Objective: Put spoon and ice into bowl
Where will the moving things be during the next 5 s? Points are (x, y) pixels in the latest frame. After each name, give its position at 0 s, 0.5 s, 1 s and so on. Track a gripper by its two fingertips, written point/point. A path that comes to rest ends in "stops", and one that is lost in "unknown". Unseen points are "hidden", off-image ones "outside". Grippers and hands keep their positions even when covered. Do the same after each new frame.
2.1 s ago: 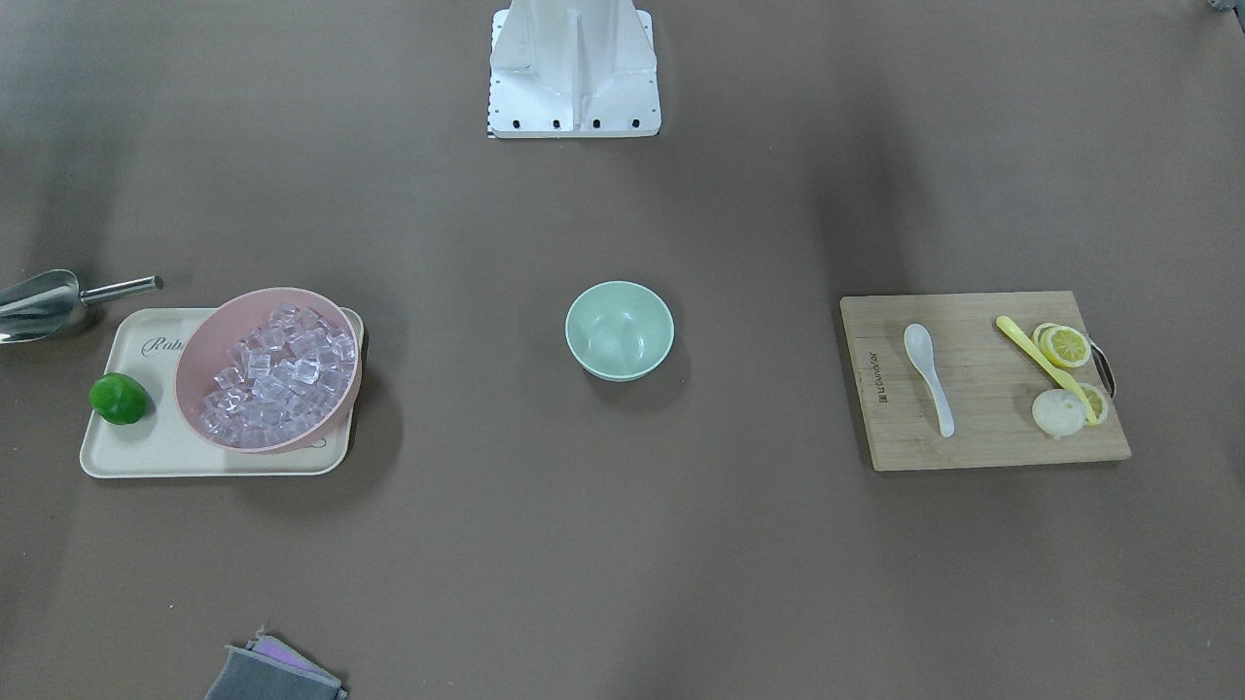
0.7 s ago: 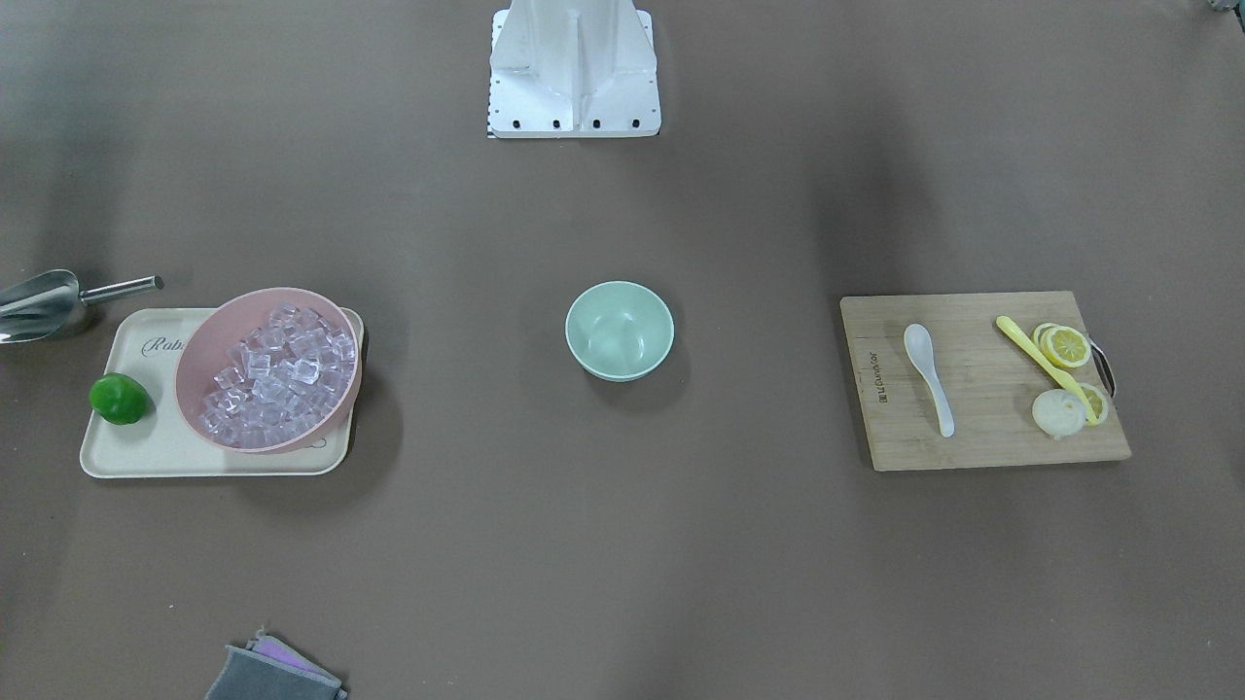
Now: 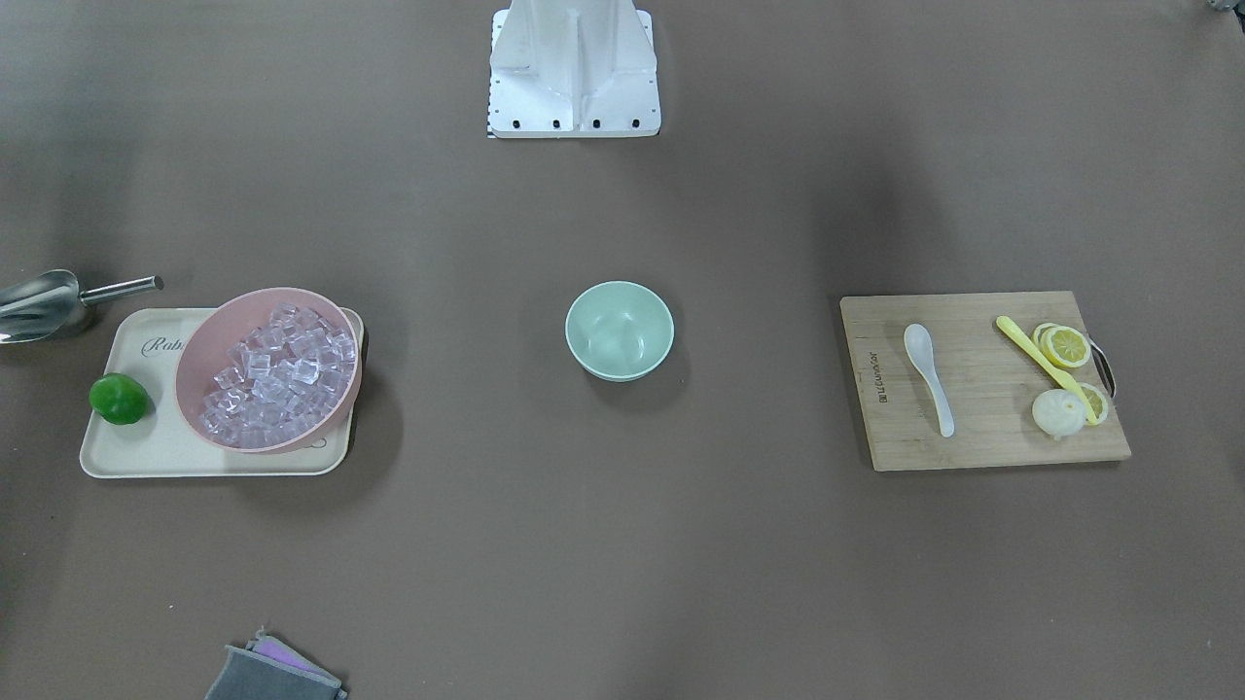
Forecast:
robot's left gripper: outside outside outside outside/(1168, 320) (1146, 366)/(1069, 349) (1051, 402)/(979, 393) (1035, 409)/(963, 401) stops
robot's right gripper: outside outside outside outside (157, 269)/(59, 274) (266, 287)/(178, 282) (303, 328)/(233, 321) (298, 358)/(241, 348) (308, 370)/(275, 363) (323, 383)/(294, 376) (325, 387)/(295, 380)

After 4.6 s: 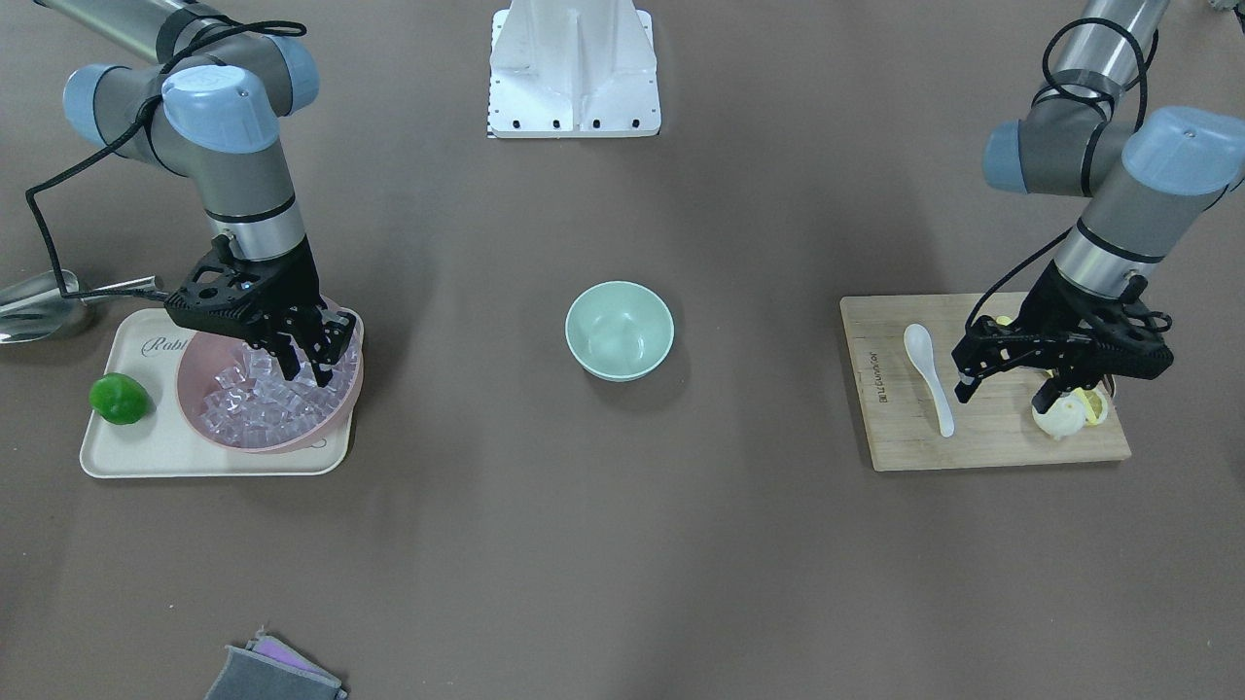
clear ice cube: (305, 369) (305, 369) (305, 369) (305, 370) (305, 370) (305, 371) (314, 359) (326, 343) (409, 332) (508, 322) (582, 321)
robot's right gripper: (324, 383)/(295, 377) (325, 387)/(294, 380) (326, 386)/(287, 377) (325, 386)/(290, 379) (325, 386)/(295, 379) (323, 385)/(297, 380) (322, 381)/(296, 376) (335, 356)/(308, 351) (411, 348)/(383, 345) (520, 337)/(493, 335) (608, 320)/(582, 318)

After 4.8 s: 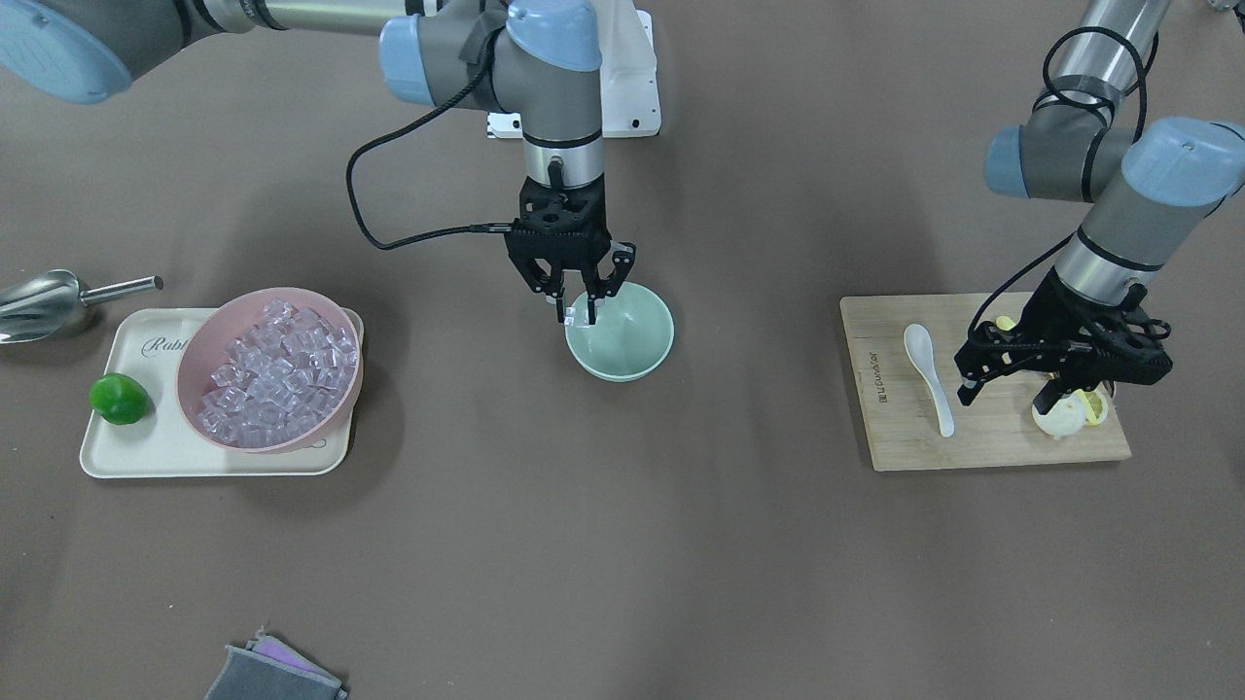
white spoon: (928, 373) (928, 373) (928, 373) (928, 374) (928, 375) (915, 373) (873, 364) (831, 355) (768, 342) (657, 326) (623, 345)
clear ice cube: (576, 315) (596, 333) (616, 350) stops
robot's left gripper: (1035, 410)/(965, 401) (1038, 412)/(968, 404) (1040, 413)/(971, 407) (1021, 409)/(955, 410) (971, 400)/(913, 405) (952, 399)/(911, 402) (929, 400)/(924, 400) (903, 391)/(898, 391) (764, 362)/(759, 362) (657, 338)/(652, 338) (651, 344)/(627, 344)
robot's right gripper: (586, 325)/(560, 323) (623, 309)/(599, 308) (638, 313)/(585, 310) (614, 359)/(536, 352) (490, 387)/(402, 386) (444, 379)/(354, 380) (444, 378)/(354, 380) (427, 381)/(337, 382) (332, 393)/(239, 398) (240, 395)/(140, 411) (213, 392)/(112, 412)

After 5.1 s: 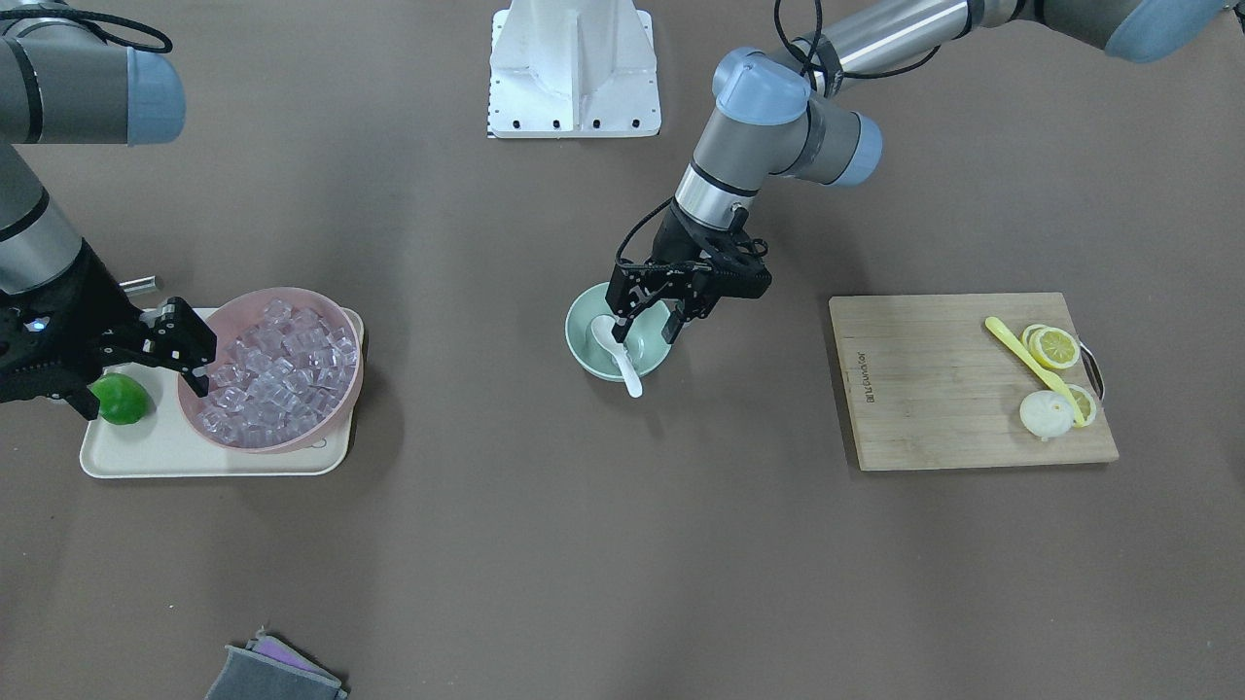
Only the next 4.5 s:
robot's left gripper: (659, 344)/(622, 343) (721, 348)/(654, 343) (876, 338)/(798, 331) (1161, 335)/(1071, 323) outside/(1236, 288) outside outside outside outside outside
robot's right gripper: (204, 392)/(102, 412) (109, 380)/(4, 407) outside outside outside outside outside stops

